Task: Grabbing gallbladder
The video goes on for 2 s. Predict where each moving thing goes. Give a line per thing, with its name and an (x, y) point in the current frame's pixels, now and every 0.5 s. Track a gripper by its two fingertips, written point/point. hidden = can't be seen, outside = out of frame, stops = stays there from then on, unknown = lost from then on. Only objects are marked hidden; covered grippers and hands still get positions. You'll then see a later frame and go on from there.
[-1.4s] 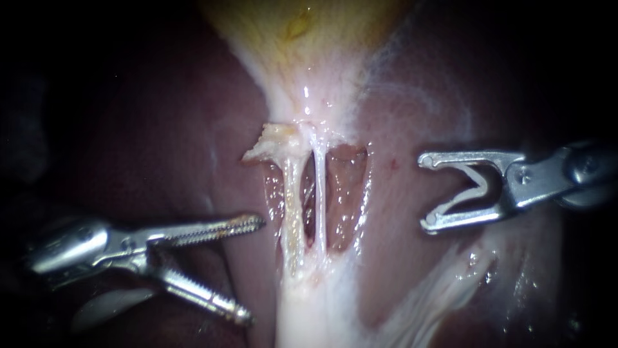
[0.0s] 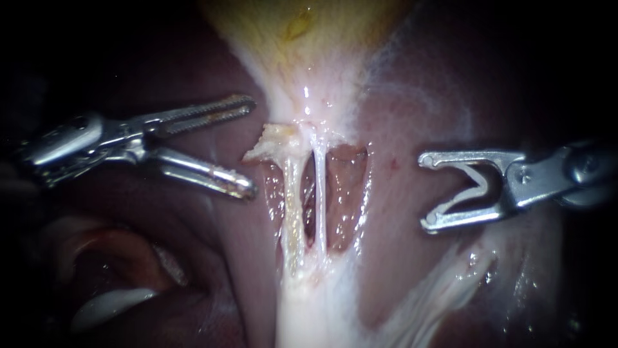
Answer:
left gripper: (253, 102)/(254, 191) (278, 111)/(282, 177) (281, 128)/(283, 157) (272, 136)/(271, 142) (251, 130)/(250, 135)

